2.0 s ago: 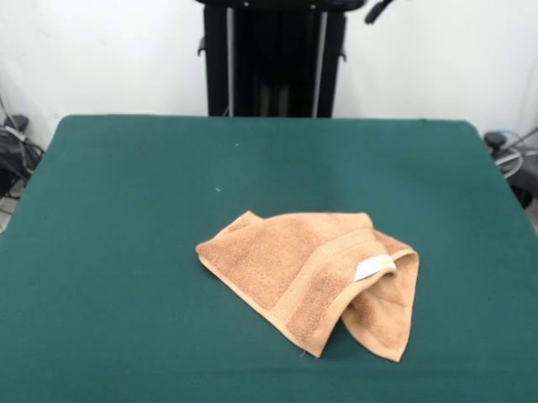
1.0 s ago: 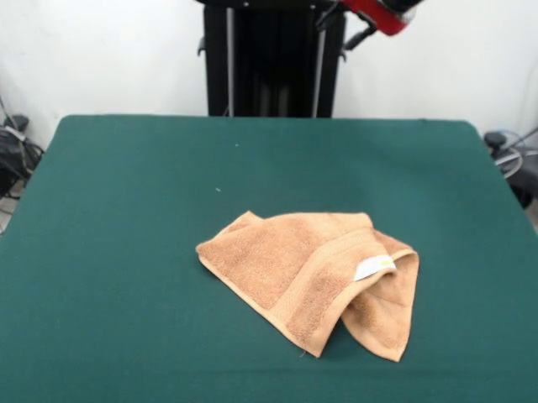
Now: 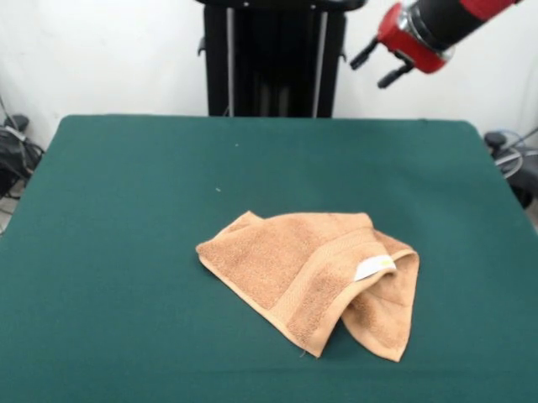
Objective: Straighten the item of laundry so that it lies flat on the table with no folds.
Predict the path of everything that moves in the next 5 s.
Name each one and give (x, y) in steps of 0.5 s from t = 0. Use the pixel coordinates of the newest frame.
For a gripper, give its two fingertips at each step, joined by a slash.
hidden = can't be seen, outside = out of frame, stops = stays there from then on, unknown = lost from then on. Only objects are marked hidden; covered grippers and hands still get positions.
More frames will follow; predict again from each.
gripper: (377, 86)/(357, 74) (378, 104)/(359, 92) (380, 127)/(361, 115) (384, 144)/(364, 132) (389, 158)/(370, 147) stops

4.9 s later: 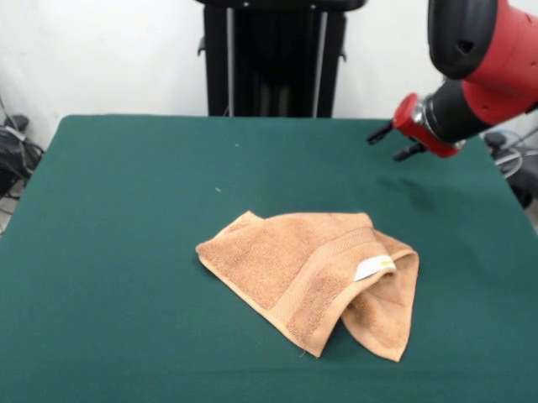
gripper: (392, 158)/(373, 147) (393, 159)/(374, 148) (403, 163)/(383, 151) (414, 159)/(395, 147) (423, 181)/(403, 168) (414, 207)/(395, 195) (411, 202)/(392, 191) (420, 190)/(400, 178) (437, 218)/(416, 207) (452, 254)/(429, 243) (435, 262)/(411, 250)

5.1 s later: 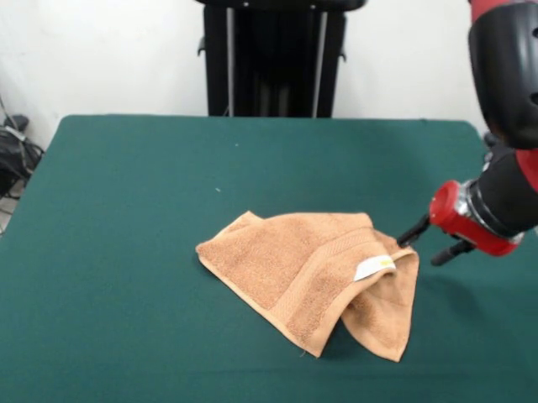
gripper: (434, 262)/(409, 251) (418, 255)/(394, 243) (425, 194)/(402, 181) (439, 143)/(415, 128) (422, 171)/(398, 157) (402, 186)/(380, 173) (406, 185)/(384, 172) (417, 211)/(395, 198) (411, 238)/(389, 226) (415, 250)/(394, 238) (444, 265)/(422, 254)

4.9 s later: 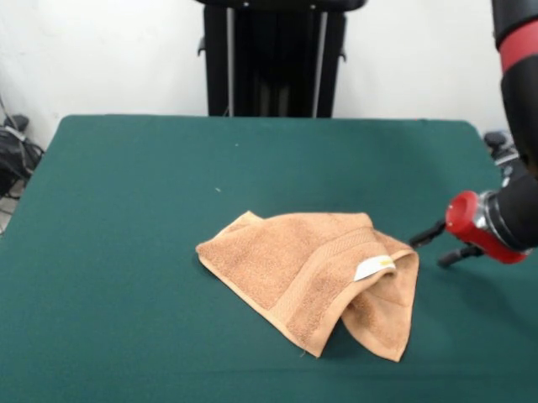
gripper: (440, 262)/(418, 250) (456, 281)/(433, 270) (434, 279)/(410, 266) (418, 284)/(392, 270) (418, 284)/(392, 270) (423, 281)/(396, 266) (439, 252)/(412, 235) (453, 232)/(425, 213) (429, 258)/(402, 241) (411, 273)/(384, 256) (408, 273)/(382, 257)

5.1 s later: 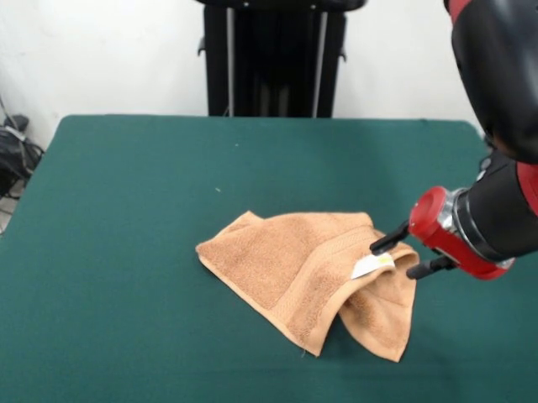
gripper: (408, 276)/(382, 259) (409, 286)/(382, 270) (409, 298)/(381, 282) (399, 295)/(372, 280) (388, 298)/(361, 282) (391, 308)/(363, 293) (391, 308)/(363, 293) (392, 308)/(363, 293) (410, 322)/(380, 307) (420, 324)/(390, 308) (410, 330)/(380, 315)

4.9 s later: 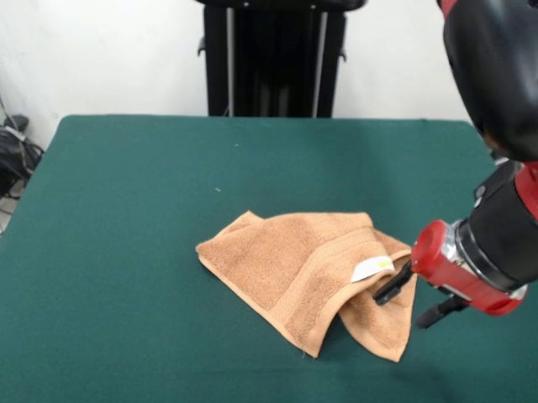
gripper: (419, 324)/(388, 308) (394, 338)/(364, 323) (370, 343)/(342, 328) (371, 343)/(343, 328) (377, 342)/(348, 328) (389, 343)/(358, 327) (392, 353)/(360, 337) (362, 383)/(330, 371) (358, 382)/(327, 372) (369, 360)/(338, 350) (375, 358)/(342, 348)

